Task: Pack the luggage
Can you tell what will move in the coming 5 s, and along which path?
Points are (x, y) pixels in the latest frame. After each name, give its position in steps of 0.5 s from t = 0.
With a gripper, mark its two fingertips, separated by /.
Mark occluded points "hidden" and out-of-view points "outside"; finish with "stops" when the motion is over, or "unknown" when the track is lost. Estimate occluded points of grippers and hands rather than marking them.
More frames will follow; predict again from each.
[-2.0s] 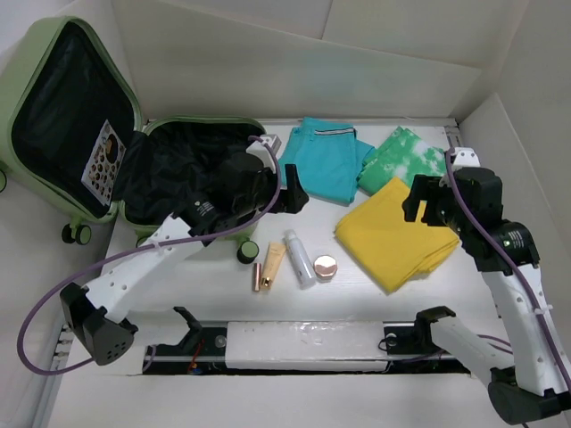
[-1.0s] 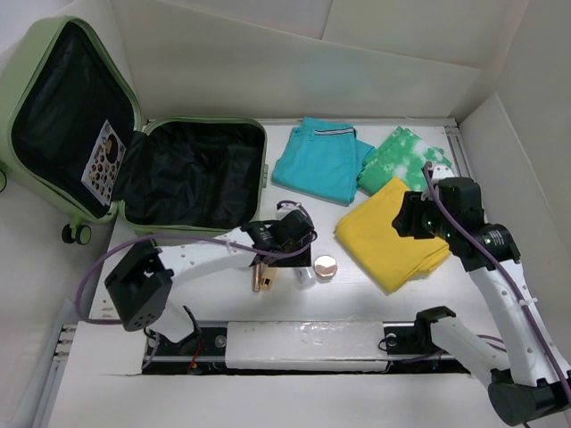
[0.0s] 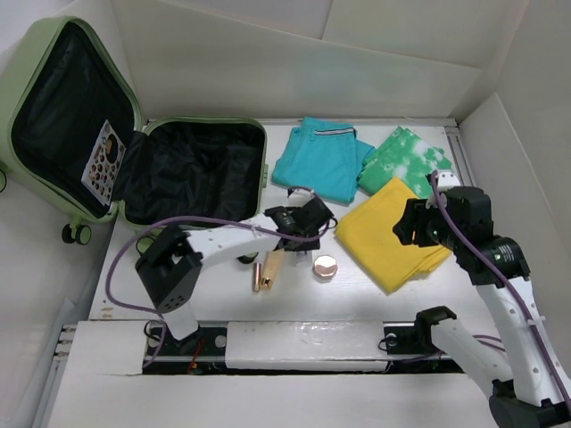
white bottle: (301, 240) (204, 159) (204, 189) (196, 193) stops
rose-gold octagonal jar: (325, 267) (325, 267) (325, 267) (325, 267) (321, 265) hidden (236, 193) stops
robot's left gripper: (299, 244)/(312, 243) (206, 165)/(216, 157) (198, 189)/(220, 176) (194, 174)/(221, 158) (193, 205)/(221, 191) (203, 227)/(227, 217) (216, 245)/(234, 240) (230, 251)/(248, 248) (284, 244)/(305, 248) (278, 286)/(299, 289) (268, 271)/(290, 271)
robot's right gripper: (394, 228)/(412, 226) (384, 229)/(401, 226) (339, 255)/(362, 246) (314, 276)/(341, 264) (310, 268)/(331, 260) (240, 174)/(263, 166) (228, 188)/(253, 180) (282, 155)/(286, 154) (339, 207)/(344, 206) (346, 248)/(353, 245) (345, 246)/(352, 244)

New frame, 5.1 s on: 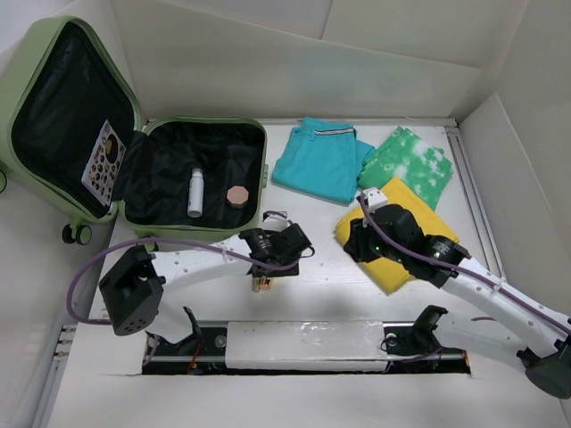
beige cosmetic tube: (272, 265) (275, 265) (253, 230) (212, 173) (174, 201) (164, 205) (164, 205) (164, 205) hidden hidden hidden
rose-gold lipstick: (257, 276) (258, 277) (264, 277) (273, 277) (274, 277) (274, 276) (280, 265) (275, 236) (258, 222) (240, 209) (233, 217)
robot's left gripper: (267, 271)/(289, 270) (265, 268)/(284, 268) (280, 263)/(284, 263) (215, 177)/(229, 169) (260, 236)/(283, 234) (274, 277)/(289, 277) (278, 273)/(284, 273) (265, 216)/(271, 214) (220, 191)/(225, 188) (190, 193)/(205, 181) (191, 192)/(210, 179)
robot's right gripper: (345, 246)/(352, 244) (346, 249)/(353, 246) (347, 248)/(355, 245) (346, 243)/(354, 240) (346, 243)/(353, 240) (348, 244)/(355, 241) (354, 231)/(363, 228) (415, 122)/(428, 100) (385, 116)/(386, 105) (401, 119)/(401, 102) (406, 124)/(404, 105)

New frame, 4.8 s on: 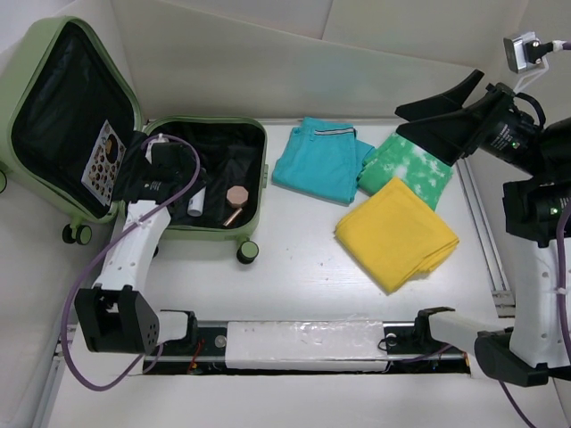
folded turquoise shorts: (322, 160) (322, 160) (322, 160) (322, 160) (322, 160) (326, 154) (289, 140) (230, 147) (206, 173) (199, 179) (199, 179)
robot's left gripper: (189, 192)/(206, 180) (234, 180)/(263, 173) (291, 194)/(314, 187) (310, 203)/(324, 186) (313, 199)/(321, 182) (316, 182)/(317, 180) (296, 134)/(297, 132) (182, 136)/(183, 134) (157, 172)/(159, 169) (220, 150)/(247, 135) (329, 250)/(355, 249)
robot's right gripper: (402, 123)/(401, 106) (404, 134)/(406, 113) (400, 193)/(400, 193) (401, 224)/(417, 224) (396, 234)/(412, 232) (398, 237)/(413, 234) (401, 233)/(416, 230) (400, 229)/(414, 225) (396, 231)/(413, 227) (402, 227)/(420, 226) (420, 220)/(436, 221)

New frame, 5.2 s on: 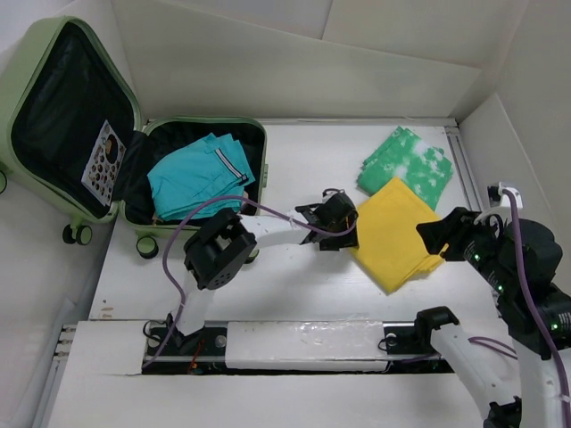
folded yellow cloth: (395, 235) (379, 234) (337, 221) (339, 220) (343, 211) (302, 185) (209, 161) (200, 173) stops
robot's left gripper: (339, 248)/(357, 246) (331, 234)/(334, 234) (281, 237)/(304, 230) (290, 251)/(309, 242) (312, 236)/(314, 235) (300, 145)/(302, 144) (165, 180)/(167, 177) (145, 182)/(161, 161) (309, 172)/(337, 168) (361, 211)/(382, 207) (381, 197)/(389, 191)
robot's right gripper: (419, 223)/(435, 224) (408, 230)/(423, 231) (394, 232)/(408, 232) (390, 231)/(404, 231) (392, 232)/(406, 232) (393, 225)/(407, 224) (388, 220)/(402, 218) (387, 221)/(403, 218) (406, 204)/(411, 204) (417, 205)/(432, 205) (413, 214)/(428, 213)

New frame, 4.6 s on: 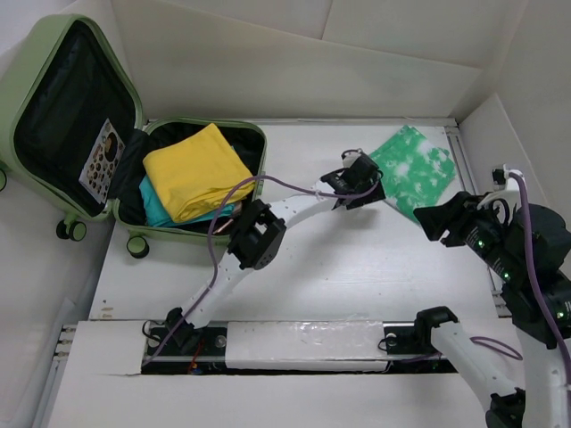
green tie-dye cloth: (409, 172) (409, 172) (372, 186) (352, 194) (359, 191) (284, 166) (208, 168) (197, 180) stops
robot's left gripper: (363, 204)/(383, 198) (383, 196)/(386, 194) (319, 199)/(322, 197) (296, 211)/(317, 202) (322, 197)/(324, 195) (307, 146)/(309, 145) (158, 178)/(159, 175) (136, 186)/(145, 169) (65, 187)/(79, 143) (35, 214)/(46, 184) (37, 177)/(38, 173)
robot's right gripper: (416, 208)/(431, 208) (413, 215)/(428, 214) (401, 224)/(415, 223) (400, 218)/(414, 218) (404, 218)/(419, 217) (402, 219)/(416, 217) (385, 235)/(397, 231) (378, 242)/(392, 234) (370, 261)/(370, 261) (363, 263)/(368, 256) (360, 265)/(365, 258)

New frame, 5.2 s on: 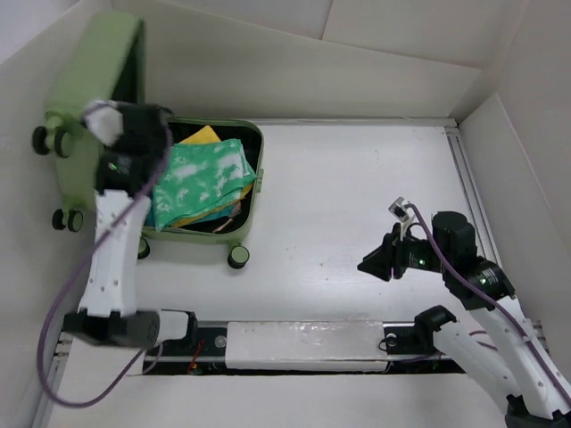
green hard-shell suitcase: (143, 146) (177, 173) (183, 178) (183, 178) (238, 186) (293, 191) (300, 185) (302, 185) (302, 185) (308, 189) (324, 193)
robot's left gripper: (139, 155)/(141, 153) (241, 200)/(263, 189) (191, 88)/(197, 80) (115, 133)/(119, 123) (164, 154)/(169, 148) (218, 230)/(224, 224) (266, 249)/(280, 247) (218, 135)/(235, 123) (230, 167)/(241, 156) (218, 230)/(238, 221) (218, 218)/(225, 214)
robot's right gripper: (357, 265)/(362, 259) (343, 258)/(348, 254) (344, 241)/(344, 241) (337, 231)/(337, 231) (333, 198)/(346, 195) (359, 167)/(368, 167) (312, 113)/(322, 112) (390, 156)/(390, 156) (376, 202)/(377, 202) (323, 104)/(335, 104) (369, 192)/(369, 192)

